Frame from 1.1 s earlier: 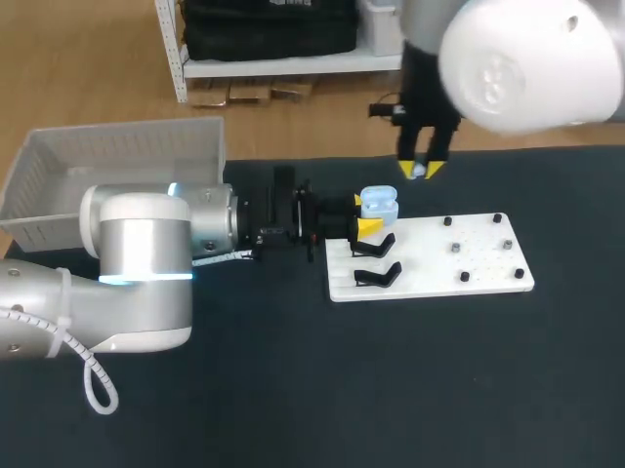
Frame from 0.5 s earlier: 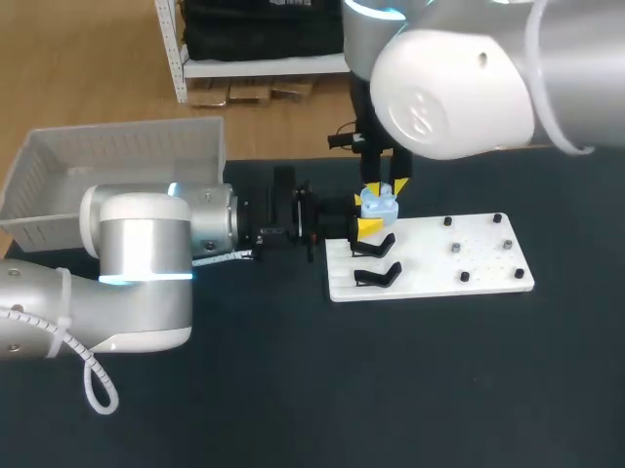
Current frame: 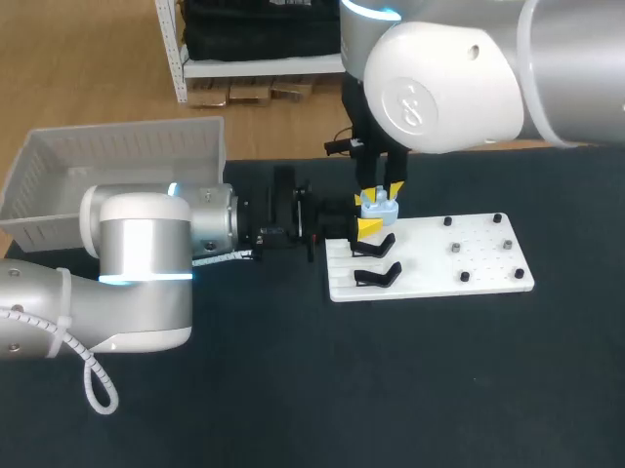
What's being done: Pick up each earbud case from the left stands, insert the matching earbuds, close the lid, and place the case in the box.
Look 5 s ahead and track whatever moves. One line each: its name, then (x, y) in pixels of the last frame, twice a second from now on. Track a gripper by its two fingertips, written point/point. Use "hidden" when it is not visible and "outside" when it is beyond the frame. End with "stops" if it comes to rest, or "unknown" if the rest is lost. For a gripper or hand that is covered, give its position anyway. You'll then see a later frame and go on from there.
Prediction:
robot's right gripper: (377, 200)/(388, 198) (370, 201)/(381, 198) (369, 200)/(380, 198) (370, 202)/(381, 199) (369, 203)/(380, 200) (368, 205)/(379, 202) (355, 205)/(390, 195) (369, 161)/(431, 163) (391, 181)/(450, 190) (391, 193)/(452, 199) (389, 190)/(451, 196)

